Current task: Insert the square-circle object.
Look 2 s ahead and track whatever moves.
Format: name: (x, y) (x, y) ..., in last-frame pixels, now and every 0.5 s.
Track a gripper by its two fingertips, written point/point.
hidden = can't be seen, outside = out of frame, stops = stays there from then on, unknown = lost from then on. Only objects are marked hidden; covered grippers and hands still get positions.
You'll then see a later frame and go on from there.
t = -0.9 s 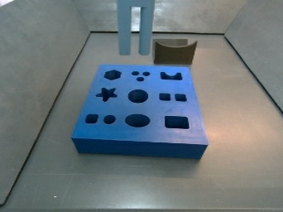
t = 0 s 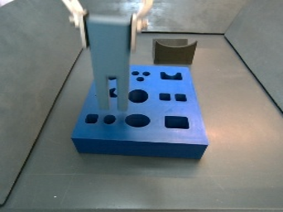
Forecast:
light blue square-circle peg: (111, 61) (98, 74) (96, 88) (96, 98) (95, 104)
robot gripper: (86, 48)/(133, 51) (73, 62)/(121, 66) (72, 77)/(116, 81) (75, 88)/(116, 92) (74, 94)/(114, 98)

